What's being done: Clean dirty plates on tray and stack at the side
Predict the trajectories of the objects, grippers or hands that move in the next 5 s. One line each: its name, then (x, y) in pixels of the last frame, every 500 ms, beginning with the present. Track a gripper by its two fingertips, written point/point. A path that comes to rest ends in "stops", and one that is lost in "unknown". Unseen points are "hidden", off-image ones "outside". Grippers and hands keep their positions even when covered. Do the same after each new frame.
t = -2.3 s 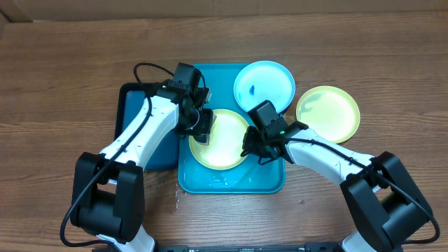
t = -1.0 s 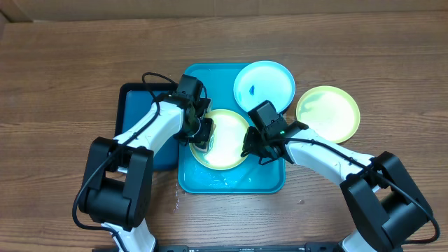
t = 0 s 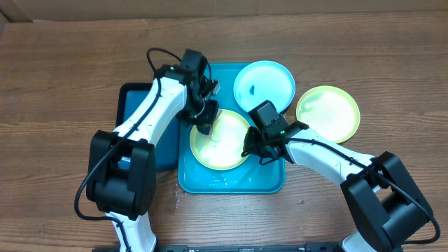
dark green sponge: (209, 124) (214, 126) (219, 127) (214, 126) (212, 128) (212, 129) (212, 129) (213, 130) (213, 131) (217, 140) (218, 145)
robot's left gripper: (209, 124)/(209, 124) (211, 138)/(212, 139) (221, 134)/(221, 134) (213, 125)/(213, 125) (213, 127)/(213, 127) (213, 127)/(213, 127) (213, 127)/(213, 127) (213, 127)/(214, 127) (213, 128)/(213, 128) (209, 138)/(209, 138) (222, 144)/(222, 144)

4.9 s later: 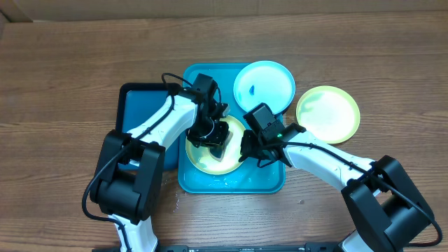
dark green sponge: (220, 146) (210, 142) (207, 140) (213, 136) (208, 134) (209, 141) (201, 129) (167, 120) (159, 136) (154, 144) (154, 142)
robot's left gripper: (221, 146)/(221, 146) (209, 130)/(210, 130) (205, 141)/(206, 141) (223, 141)/(224, 141) (205, 130)/(205, 130) (209, 141)/(209, 141) (211, 120)/(211, 120) (156, 119)/(156, 119) (152, 142)/(152, 142) (137, 127)/(161, 123) (94, 90)/(134, 76)

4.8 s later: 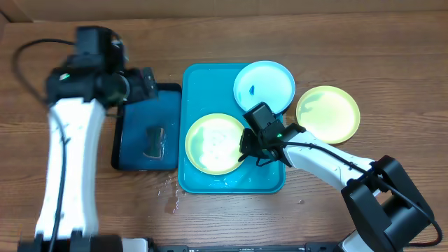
yellow plate: (216, 143) (216, 141) (218, 138) (221, 135) (204, 120) (188, 105) (173, 96) (159, 96) (148, 95) stops
robot's left gripper: (114, 94)/(150, 82) (92, 91)/(133, 77) stops
robot's right gripper: (245, 146)/(250, 147) (247, 147)/(248, 147) (251, 145)/(251, 145) (253, 142)/(253, 142) (232, 115)/(232, 115) (228, 108)/(228, 108) (211, 104)/(211, 104) (206, 90)/(206, 90) (185, 83)/(185, 83) (182, 77)/(182, 76) (178, 75)/(178, 75)

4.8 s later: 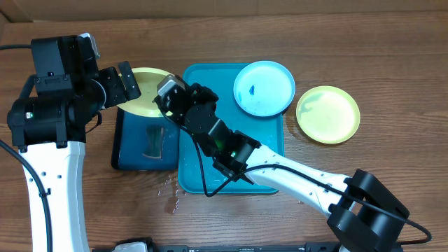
yellow plate: (148, 92) (148, 89) (148, 88) (148, 88) (148, 88) (148, 88) (149, 88) (149, 87) (154, 90) (165, 92) (172, 97)
robot's right gripper: (180, 78)/(180, 78) (178, 75)/(178, 75) (178, 74)/(178, 74) (178, 74)/(178, 74) (178, 74)/(178, 74) (178, 74)/(178, 74) (179, 73)/(179, 73) (179, 73)/(179, 73) (181, 76)/(181, 76) (206, 85)/(206, 85) (209, 90)/(209, 90)

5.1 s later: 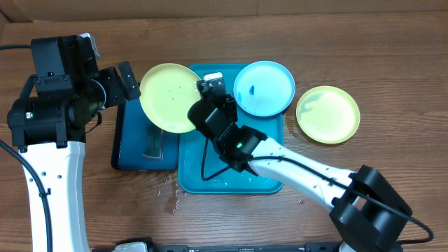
yellow plate: (173, 98) (234, 74) (295, 87) (324, 99) (332, 110) (327, 113) (327, 113) (326, 113) (325, 113) (325, 116) (325, 118)
robot's right gripper: (211, 94)/(211, 94) (271, 84)/(271, 84) (330, 104)/(330, 104) (358, 122)/(358, 122) (362, 127)/(363, 127) (351, 123)/(369, 138) (346, 129)/(361, 140) (332, 135)/(342, 142) (329, 141)/(339, 149) (319, 143)/(331, 151) (309, 99)/(323, 106)

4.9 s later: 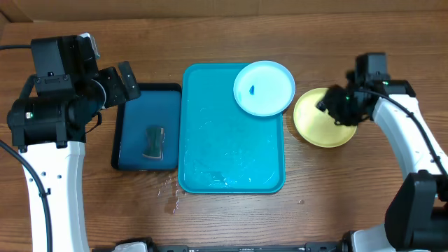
light blue plate: (264, 88) (264, 88) (264, 88) (262, 88) (257, 92) (246, 104) (230, 125) stops
robot's right gripper: (316, 105)/(330, 113) (286, 89)/(302, 92) (286, 84)/(300, 87) (288, 89)/(295, 91) (291, 92)/(291, 92) (277, 106)/(277, 106) (263, 125)/(263, 125) (264, 130)/(264, 130) (260, 131)/(269, 133) (263, 132)/(265, 132) (263, 132)/(265, 132)

